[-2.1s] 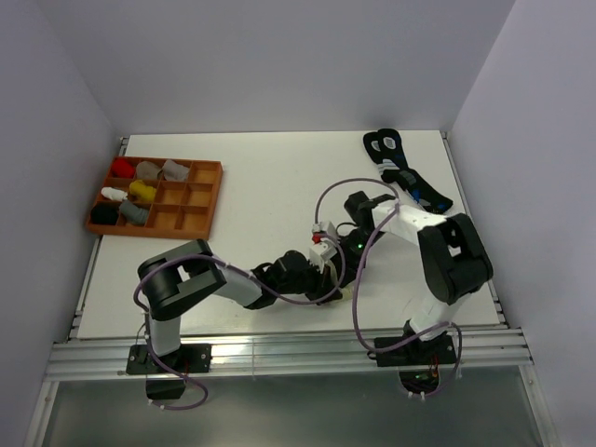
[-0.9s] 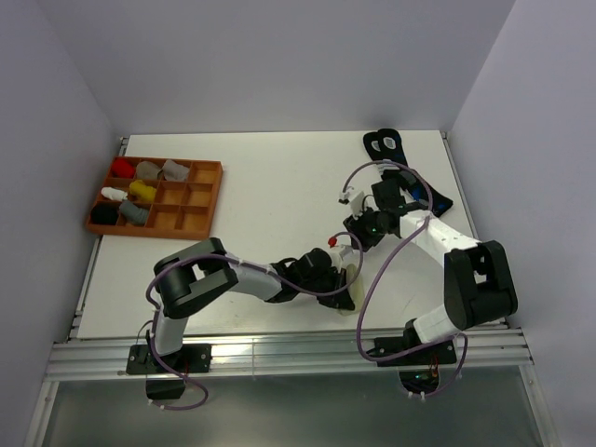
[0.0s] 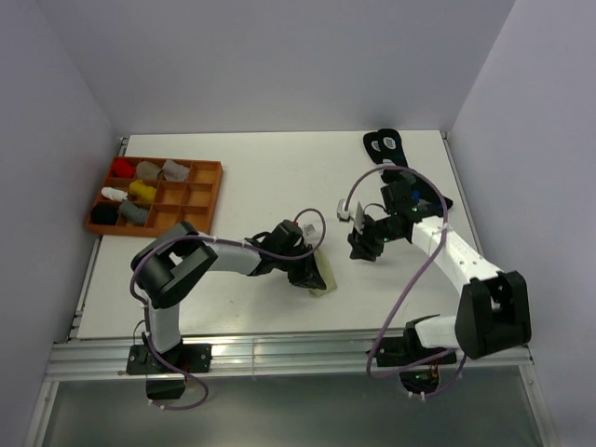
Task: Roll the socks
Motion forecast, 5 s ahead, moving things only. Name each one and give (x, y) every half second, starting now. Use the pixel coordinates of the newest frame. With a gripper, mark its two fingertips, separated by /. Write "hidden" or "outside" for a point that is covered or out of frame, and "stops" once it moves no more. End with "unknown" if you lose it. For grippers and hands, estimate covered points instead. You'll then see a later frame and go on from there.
pale yellow sock: (322, 275) (322, 279) (321, 284) (320, 287) (320, 288) (319, 291) (320, 294) (321, 293) (323, 293) hidden hidden
robot's left gripper: (323, 288)/(323, 288) (324, 302)/(324, 302) (324, 303)/(324, 303) (324, 303)/(324, 303) (323, 303)/(323, 303) (315, 300)/(319, 298) (296, 289)/(300, 287) (307, 293)/(312, 294) (316, 293)/(322, 298) (323, 301)/(328, 306) (326, 302)/(330, 306)
robot's right gripper: (350, 258)/(352, 246) (340, 293)/(338, 280) (332, 309)/(330, 299) (328, 306)/(326, 297) (328, 305)/(326, 298) (326, 304)/(326, 302) (336, 304)/(335, 303) stops

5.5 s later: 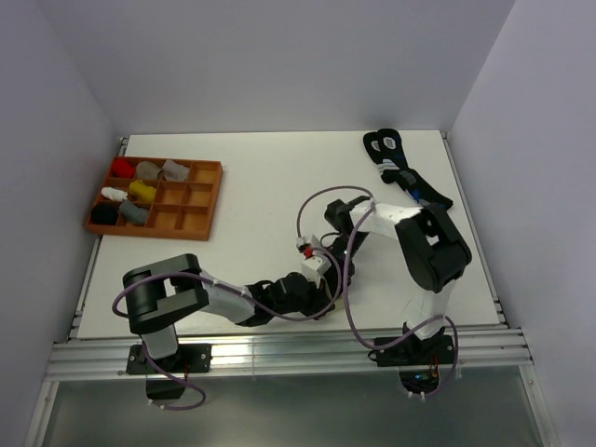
pale yellow sock: hidden (331, 297) (326, 297) (323, 296) (320, 295) (319, 295) (318, 297) (320, 296) (321, 296) (323, 297) hidden
robot's left gripper: (332, 306)/(333, 306) (330, 308)/(330, 308) (322, 307)/(323, 307) (321, 307)/(321, 307) (320, 308)/(321, 307) (318, 308)/(319, 308) (300, 296)/(304, 294) (294, 284)/(299, 284) (311, 295)/(317, 298) (322, 298)/(328, 303) (326, 301)/(332, 306)
robot's right gripper: (334, 298)/(334, 291) (343, 263)/(347, 254) (346, 290)/(346, 278) (332, 311)/(328, 299) (327, 313)/(324, 303) (324, 310)/(323, 307) (324, 307)/(324, 305) (329, 303)/(328, 302) (330, 306)/(330, 305) stops

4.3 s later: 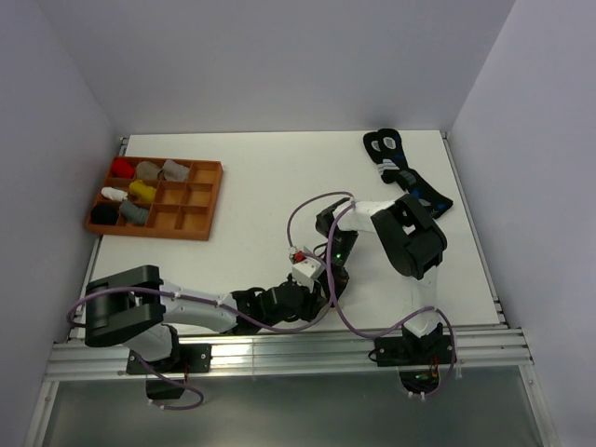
pale yellow sock: (323, 297) hidden hidden (331, 299) (333, 298) (336, 297) (329, 294) (326, 299) (323, 300) (322, 300) (319, 302)
robot's left gripper: (320, 295)/(326, 300) (325, 301)/(331, 305) (326, 303)/(331, 307) (328, 305)/(331, 308) (333, 306)/(333, 307) (334, 305)/(334, 305) (326, 300)/(326, 300) (323, 304)/(323, 304) (322, 306)/(323, 306) (323, 306)/(323, 306) (317, 308)/(317, 308)
robot's right gripper: (331, 306)/(330, 305) (331, 307)/(331, 306) (332, 307)/(332, 306) (333, 307)/(333, 306) (333, 301)/(334, 297) (335, 271)/(339, 262) (349, 270)/(353, 260) (345, 302)/(343, 289) (335, 314)/(332, 300) (332, 315)/(329, 303) (327, 311)/(326, 306)

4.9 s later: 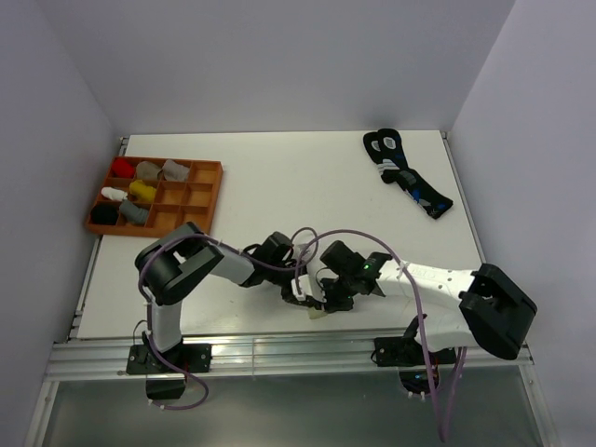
pale yellow sock: (319, 302) (317, 304) (319, 302) (322, 301) (329, 303) (332, 303) stops
robot's left gripper: (319, 308)/(319, 308) (315, 306)/(315, 306) (308, 306)/(310, 305) (307, 305)/(313, 307) (324, 303)/(331, 308) (326, 300)/(332, 305) (330, 304)/(330, 304) (334, 307)/(334, 307) (335, 306)/(335, 306) (335, 303)/(335, 303) (332, 301)/(332, 301)
robot's right gripper: (328, 310)/(327, 306) (326, 309)/(325, 305) (327, 307)/(326, 305) (332, 307)/(332, 305) (333, 308)/(333, 306) (333, 308)/(333, 306) (334, 308)/(334, 306) (334, 300)/(335, 294) (340, 288)/(341, 281) (350, 290)/(351, 280) (355, 292)/(355, 280)

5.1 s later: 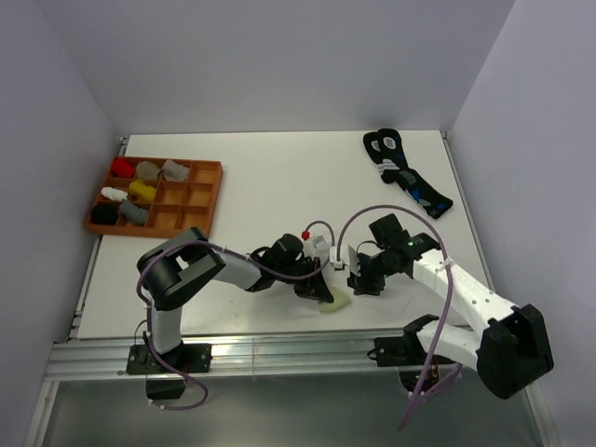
pale yellow sock: (333, 299) (330, 299) (326, 297) (323, 295) (319, 294) (315, 292) (315, 287) (317, 281) (318, 276) (319, 271) (318, 266)
robot's left gripper: (331, 300)/(331, 300) (331, 300)/(331, 300) (331, 300)/(331, 300) (330, 299)/(330, 299) (328, 298)/(328, 298) (308, 286)/(310, 284) (299, 288)/(301, 287) (308, 296)/(311, 295) (321, 288)/(324, 286) (322, 284)/(325, 281) (320, 273)/(324, 268)
robot's right gripper: (354, 294)/(353, 282) (349, 312)/(345, 298) (340, 309)/(337, 295) (338, 310)/(334, 297) (334, 303)/(332, 298) (328, 301)/(327, 296) (324, 295)/(324, 290) (326, 288)/(327, 284) (326, 288)/(327, 284) (326, 284)/(327, 280) (322, 274)/(323, 270)

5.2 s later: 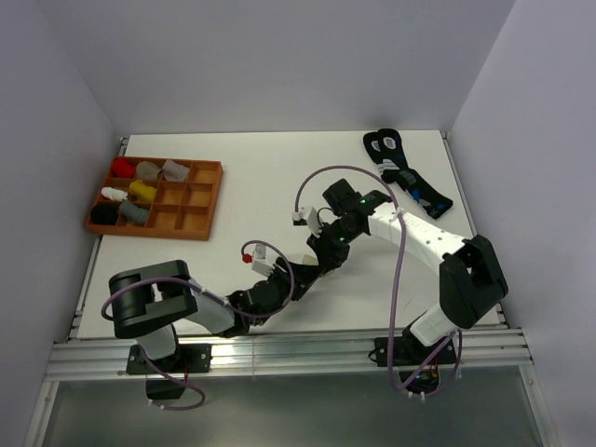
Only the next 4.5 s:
pale yellow sock: (318, 264) (313, 257) (313, 254) (314, 252) (311, 246) (307, 244) stops
robot's left gripper: (319, 271)/(322, 266) (313, 263)/(317, 256) (304, 259)/(309, 251) (296, 260)/(302, 252) (301, 259)/(307, 249) (305, 254)/(310, 244) (306, 253)/(311, 243) (301, 253)/(304, 243) stops
robot's right gripper: (321, 271)/(322, 267) (317, 262)/(318, 258) (316, 262)/(317, 258) (317, 259)/(319, 254) (315, 252)/(317, 247) (313, 251)/(315, 246) (313, 248)/(316, 243) (310, 250)/(312, 245) stops

